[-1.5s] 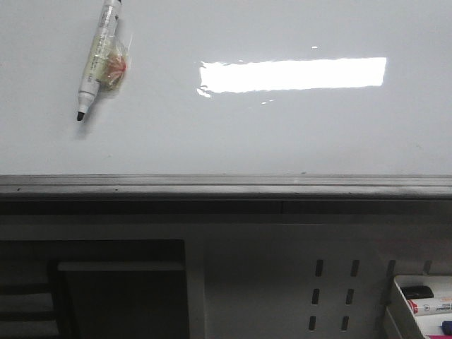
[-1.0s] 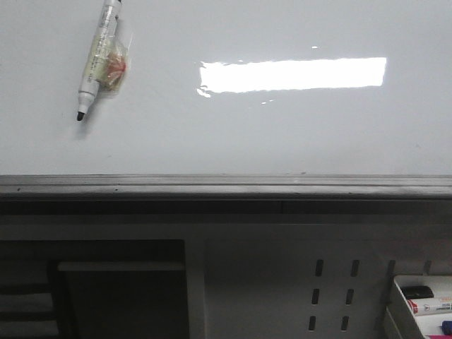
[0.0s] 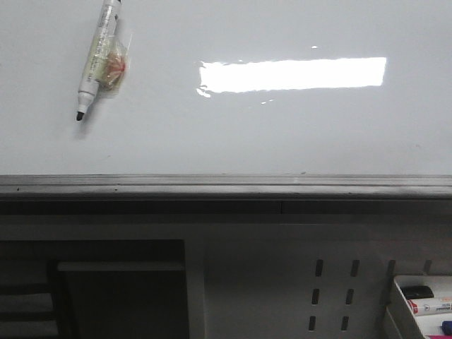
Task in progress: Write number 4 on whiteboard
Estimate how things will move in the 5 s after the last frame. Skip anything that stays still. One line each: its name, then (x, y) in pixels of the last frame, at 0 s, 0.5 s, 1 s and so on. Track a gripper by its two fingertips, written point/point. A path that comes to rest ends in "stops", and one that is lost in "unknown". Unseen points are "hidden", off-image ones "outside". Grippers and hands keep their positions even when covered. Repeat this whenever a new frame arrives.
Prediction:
white marker with taped red magnet: (100, 59) (100, 59) (100, 59) (100, 59) (100, 59) (100, 59) (99, 57) (89, 28) (181, 46) (239, 61) (249, 63)
left gripper: outside outside outside (37, 32)/(4, 34) (72, 53)/(34, 56) (106, 74)/(65, 78) (106, 77)/(80, 77) (96, 48)/(72, 45) (175, 79)/(147, 69) (223, 100)/(194, 86) (231, 102)/(202, 89)
right gripper: outside outside outside outside outside outside outside outside (448, 14)/(451, 0) (357, 25)/(367, 0) (333, 38)/(322, 8)

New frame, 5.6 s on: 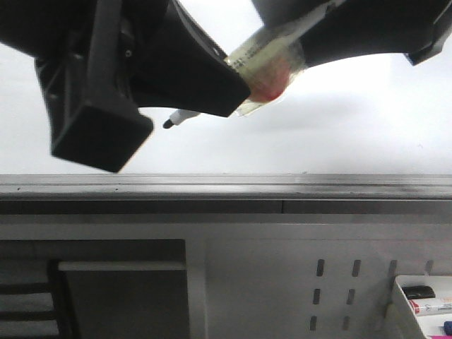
white marker with taped red magnet: (261, 64) (257, 51) (253, 37) (306, 4) (275, 3) (259, 27) (258, 51) (317, 18) (290, 28) (290, 49) (263, 0)
left gripper: (239, 103)/(210, 92) (217, 69)/(188, 63) (195, 35)/(166, 34) outside outside outside outside outside outside outside outside
right gripper: (304, 53)/(268, 18) (298, 36)/(270, 10) (292, 20)/(272, 1) (344, 0)/(328, 0) (305, 1)/(294, 0) (281, 16)/(270, 10) (274, 38)/(264, 26) (346, 4)/(330, 0) (316, 13)/(301, 6) (311, 32)/(297, 16) (300, 0)/(282, 0)

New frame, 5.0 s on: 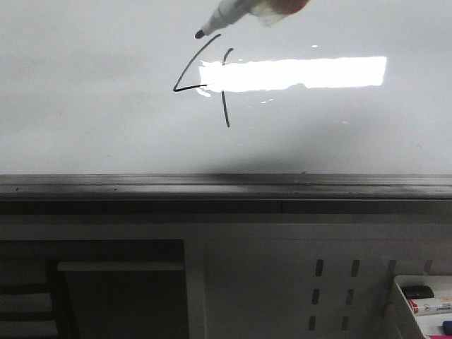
white marker with taped red magnet: (263, 0) (263, 1) (193, 1) (123, 0) (54, 0) (66, 18) (89, 45) stops
left gripper: outside (268, 18)/(230, 14) (200, 12)/(166, 9) (131, 6)/(102, 5) (62, 0)/(39, 0) (75, 36)/(51, 43) (98, 70)/(72, 76) (102, 70)/(72, 79) (108, 71)/(76, 81) (109, 52)/(68, 61) (98, 9)/(38, 10)
right gripper: (300, 0)/(282, 0) (314, 0)/(290, 0) outside outside outside outside outside outside outside outside outside

